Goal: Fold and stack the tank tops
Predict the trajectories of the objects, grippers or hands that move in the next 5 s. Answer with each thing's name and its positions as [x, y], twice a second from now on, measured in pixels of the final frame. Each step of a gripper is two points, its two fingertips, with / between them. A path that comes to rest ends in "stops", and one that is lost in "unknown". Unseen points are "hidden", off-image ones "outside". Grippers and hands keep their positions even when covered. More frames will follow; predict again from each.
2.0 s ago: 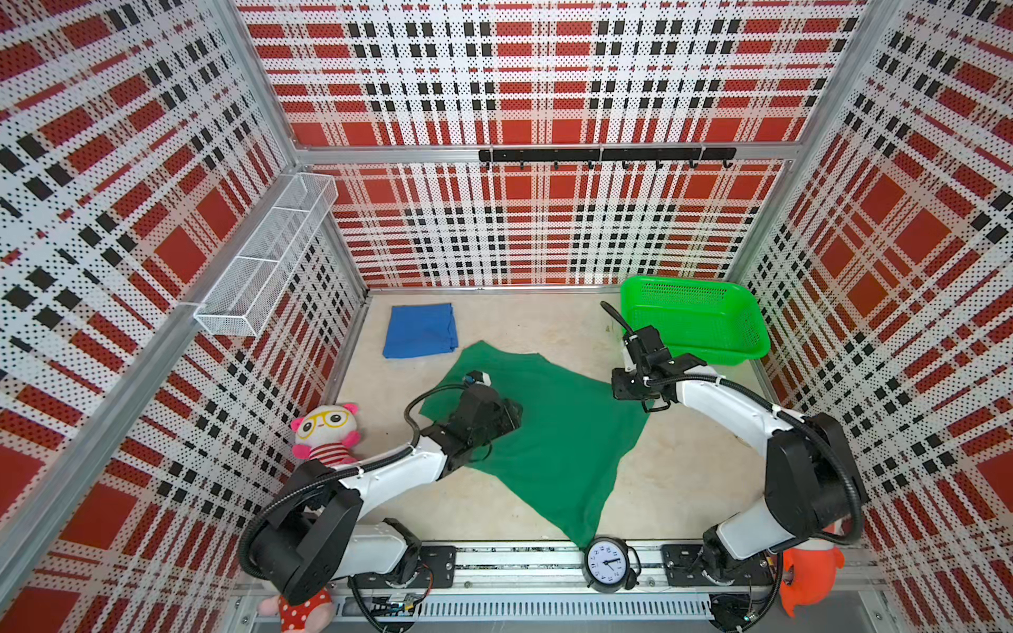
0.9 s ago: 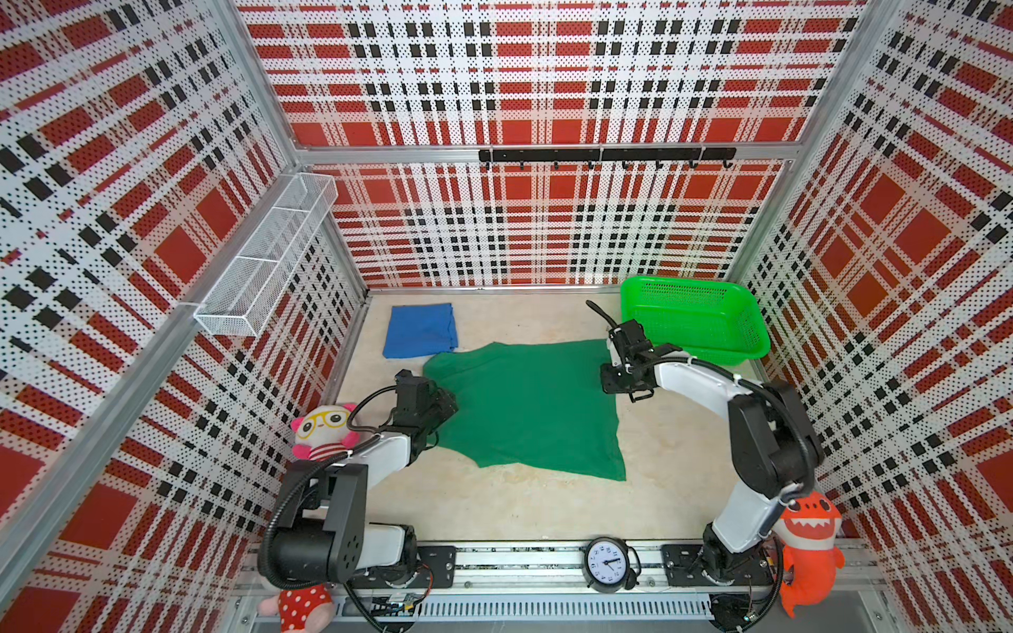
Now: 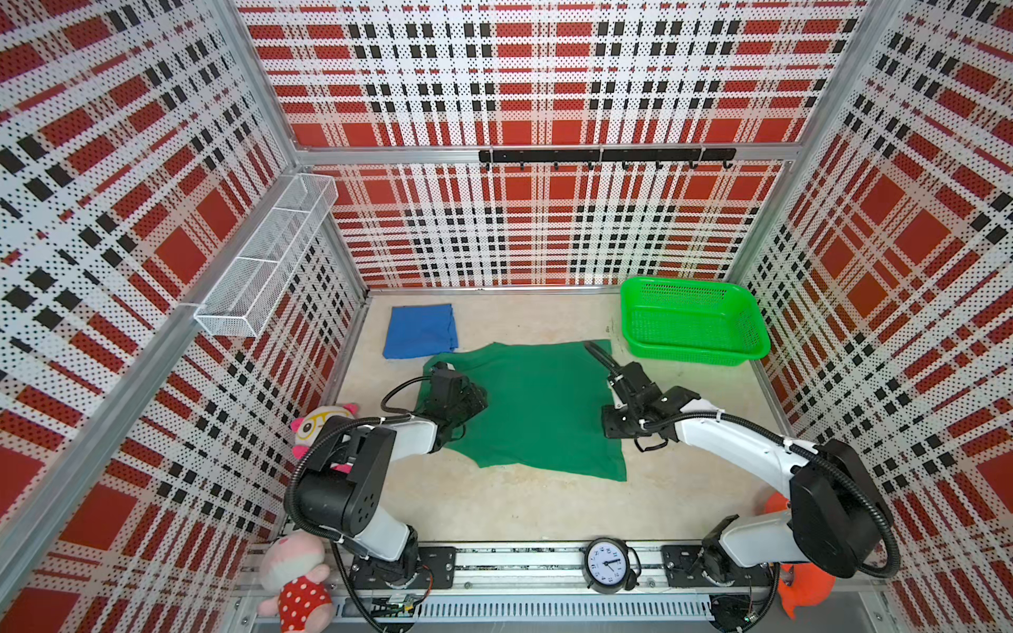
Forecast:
robot's left gripper: [472, 401]/[485, 392] [463, 400]/[477, 391] [458, 387]/[477, 378] [460, 476]/[478, 466] [468, 469]/[484, 459] [476, 463]/[482, 460] [479, 464]/[479, 464] [480, 444]/[480, 443] [482, 421]/[483, 421] [485, 399]/[486, 399] [464, 384]/[486, 385]
robot's right gripper: [604, 426]/[612, 426] [629, 444]/[638, 445] [624, 461]/[635, 463] [621, 468]/[636, 470] [619, 467]/[635, 469] [609, 474]/[624, 476] [624, 481]/[625, 481] [631, 456]/[632, 456] [630, 429]/[632, 429] [627, 406]/[628, 406] [623, 382]/[635, 381]

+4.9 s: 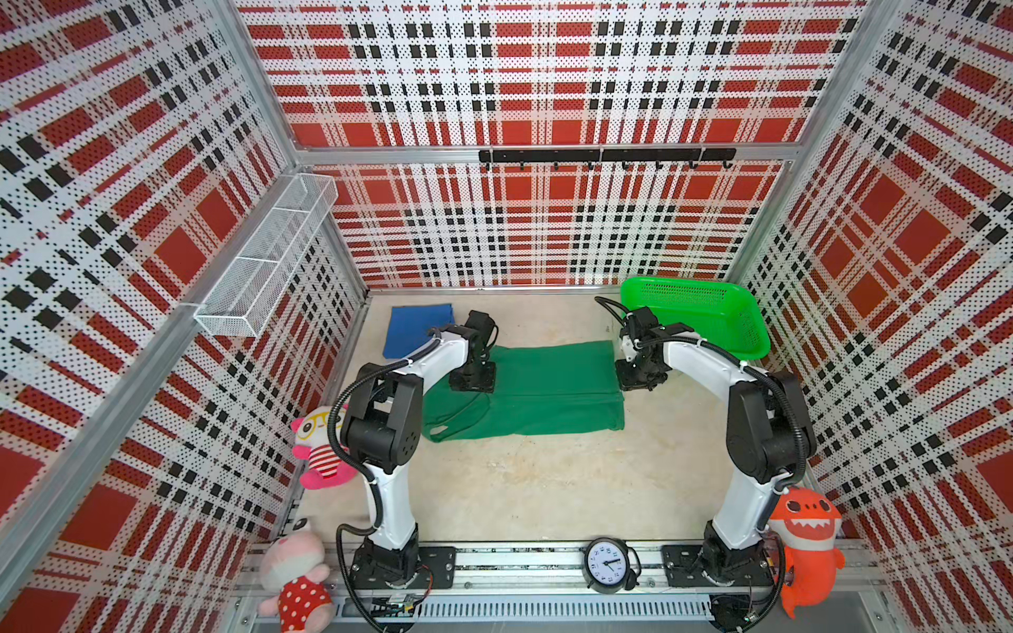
robot's left gripper: [468, 389]/[489, 390] [457, 410]/[478, 408] [458, 433]/[476, 427] [453, 424]/[470, 417] [453, 424]/[470, 417] [452, 424]/[469, 417] [452, 425]/[469, 418] [450, 425]/[466, 417] [443, 429]/[459, 421] [469, 371]/[486, 365] [492, 396]/[505, 391]
robot's right gripper: [622, 386]/[634, 385] [617, 428]/[629, 428] [613, 431]/[625, 432] [629, 409]/[641, 410] [609, 436]/[624, 436] [616, 422]/[617, 422] [628, 415]/[634, 413] [623, 402]/[633, 402] [620, 430]/[629, 431] [607, 376]/[616, 375] [594, 407]/[599, 407]

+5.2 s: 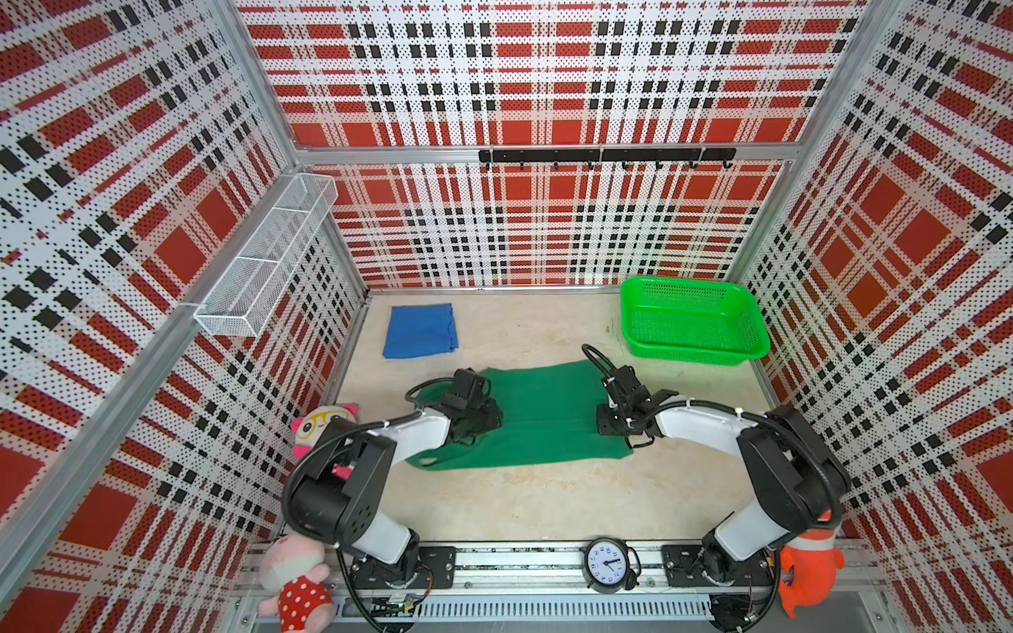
green tank top: [522, 418] [513, 435] [513, 435] [513, 435] [513, 435] [513, 434] [512, 433] [511, 432] [512, 437] stops
robot's left gripper: [487, 421]/[501, 416] [472, 372]/[489, 369] [472, 383]/[489, 382] [471, 387]/[487, 387] [477, 384]/[481, 384] [476, 382]/[487, 381] [470, 382]/[481, 382] [477, 382]/[479, 382] [479, 381]/[481, 381] [477, 422]/[479, 422] [451, 410]/[472, 402]
robot's right gripper: [602, 423]/[608, 423] [613, 375]/[623, 374] [604, 377]/[613, 375] [595, 373]/[606, 370] [593, 369]/[597, 368] [592, 368]/[600, 365] [588, 367]/[596, 364] [592, 363]/[593, 363] [602, 364]/[603, 364] [610, 397]/[611, 396] [607, 384]/[621, 378]

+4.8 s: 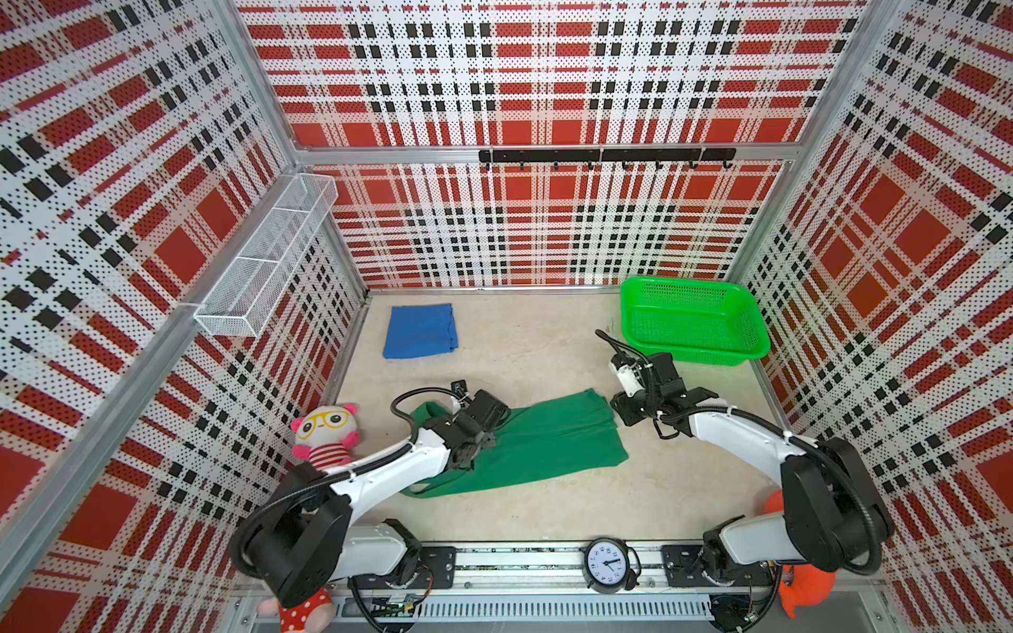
robot's left gripper: [463, 432]/[482, 427] [399, 403]/[419, 392] [409, 405]/[431, 398] [418, 409]/[422, 408] [391, 433]/[403, 422] [392, 393]/[410, 378] [436, 425]/[448, 415] [410, 427]/[422, 415] [419, 425]/[436, 412] [389, 411]/[410, 393] [441, 441]/[454, 430]
robot's right gripper: [611, 405]/[622, 399] [584, 383]/[597, 381] [581, 397]/[594, 397] [584, 401]/[598, 403] [594, 411]/[609, 414] [591, 402]/[612, 403] [594, 422]/[606, 422] [609, 399]/[619, 400] [592, 402]/[599, 402] [607, 397]/[619, 399] [608, 397]/[609, 397]

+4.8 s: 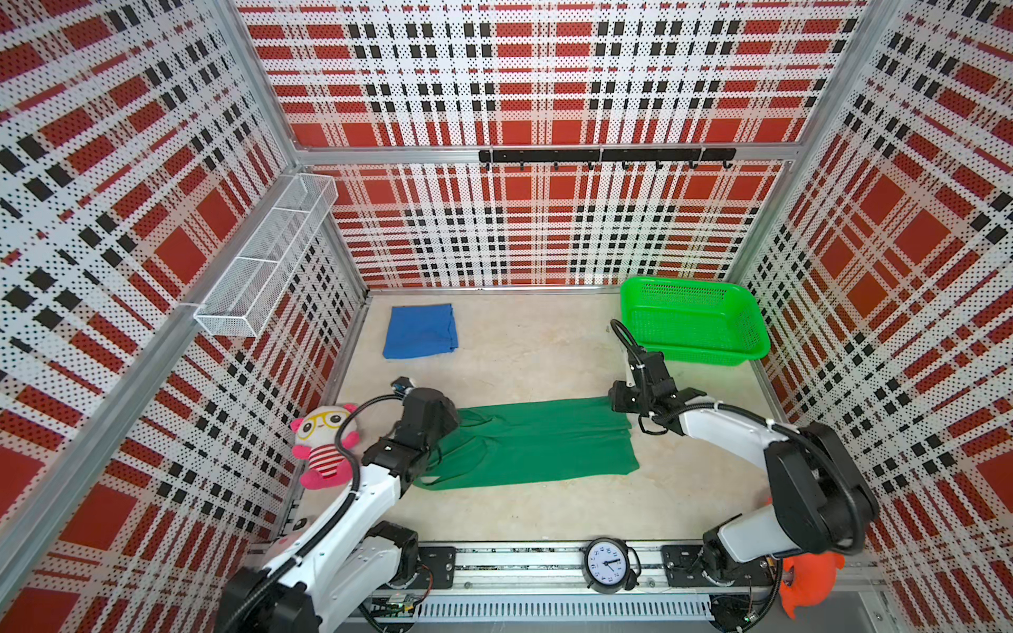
green tank top: [522, 443] [532, 434] [542, 425] [548, 419] [548, 419] [548, 419] [546, 413] [541, 401] stops
robot's left gripper: [431, 416]/[449, 403] [443, 445]/[454, 436] [467, 397]/[478, 390] [519, 341]/[539, 338] [480, 340]/[501, 335] [480, 381]/[495, 373] [490, 347]/[503, 340] [508, 325]/[526, 320] [491, 326]/[522, 322] [495, 451]/[516, 446] [511, 487]/[527, 479]
robot's right gripper: [611, 393]/[621, 394] [594, 405]/[595, 405] [605, 431]/[606, 431] [583, 430]/[597, 430] [549, 387]/[559, 386] [517, 380]/[526, 378] [546, 391]/[558, 387] [572, 432]/[581, 432] [589, 429]/[604, 429] [590, 445]/[603, 444] [592, 457]/[602, 456]

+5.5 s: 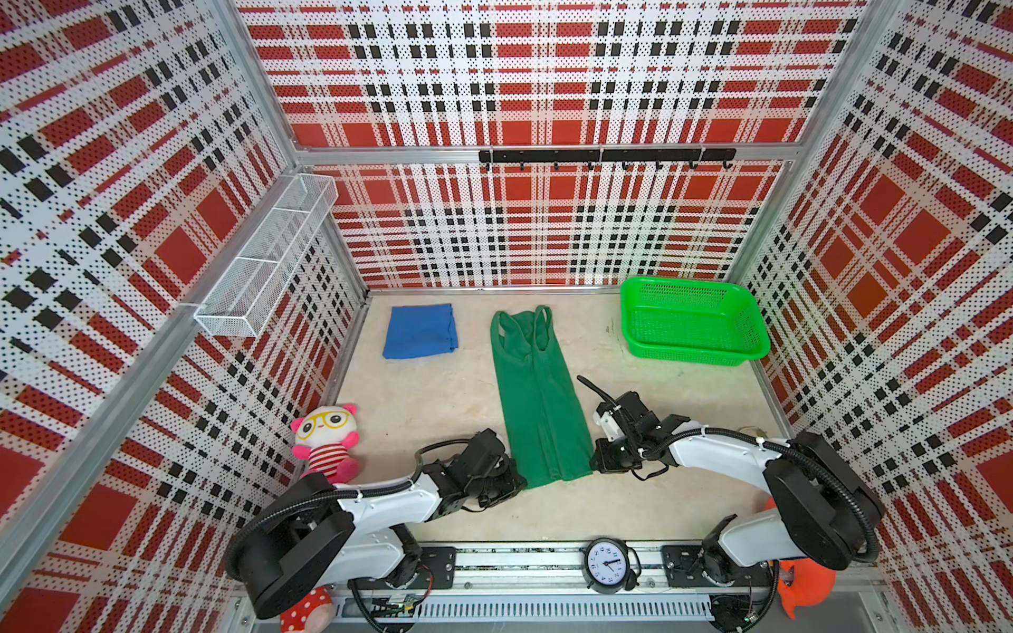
green tank top: [540, 399] [538, 395] [535, 389] [535, 380] [535, 374] [535, 373] [535, 373] [535, 373] [535, 377] [534, 384] [534, 390]
robot's left gripper: [525, 484]/[525, 484] [526, 492]/[527, 491] [510, 442]/[511, 442] [505, 402]/[505, 401] [493, 368]/[509, 362] [505, 386]/[517, 383] [516, 371]/[526, 367] [509, 351]/[520, 347] [526, 405]/[536, 401] [526, 410]/[536, 405] [522, 423]/[532, 420]
robot's right gripper: [591, 466]/[594, 466] [591, 478]/[592, 477] [584, 437]/[586, 436] [572, 386]/[573, 386] [561, 358]/[576, 353] [573, 376]/[583, 373] [556, 371]/[564, 369] [560, 355]/[569, 353] [559, 368]/[567, 367] [565, 350]/[572, 349] [558, 409]/[565, 407]

